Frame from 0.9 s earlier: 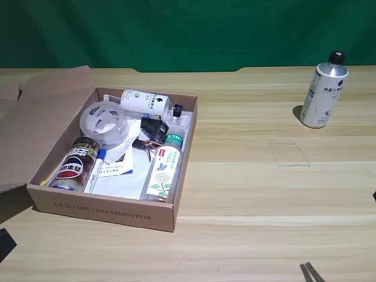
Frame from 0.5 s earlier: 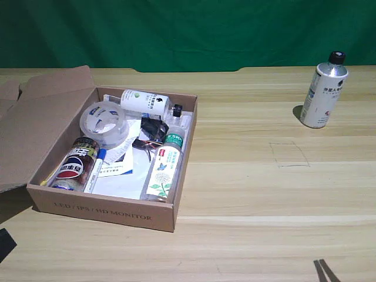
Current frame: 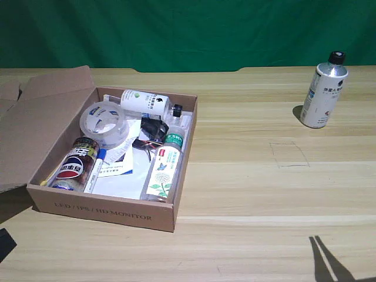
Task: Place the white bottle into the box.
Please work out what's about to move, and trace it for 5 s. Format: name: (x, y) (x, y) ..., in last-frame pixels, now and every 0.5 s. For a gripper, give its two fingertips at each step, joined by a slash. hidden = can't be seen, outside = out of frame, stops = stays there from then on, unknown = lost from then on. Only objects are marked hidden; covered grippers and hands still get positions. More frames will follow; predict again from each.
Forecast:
white bottle with black cap: (324, 93) (324, 93) (324, 93) (324, 93) (324, 93) (324, 93) (324, 93) (322, 88) (315, 66) (215, 11) (110, 79)
right gripper: outside outside outside (334, 70)/(370, 71) (320, 68)/(357, 69) (312, 73)/(348, 75) (306, 85)/(341, 88) (301, 95)/(331, 98) (293, 81)/(323, 84) (191, 35)/(220, 28) (87, 126)/(120, 109)

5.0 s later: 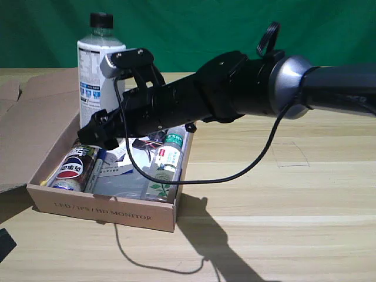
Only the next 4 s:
white bottle with black cap: (102, 86) (102, 117) (102, 148) (99, 162) stops
right gripper: (79, 135)/(112, 117) (86, 121)/(115, 103) (92, 106)/(118, 89) outside outside outside outside outside outside

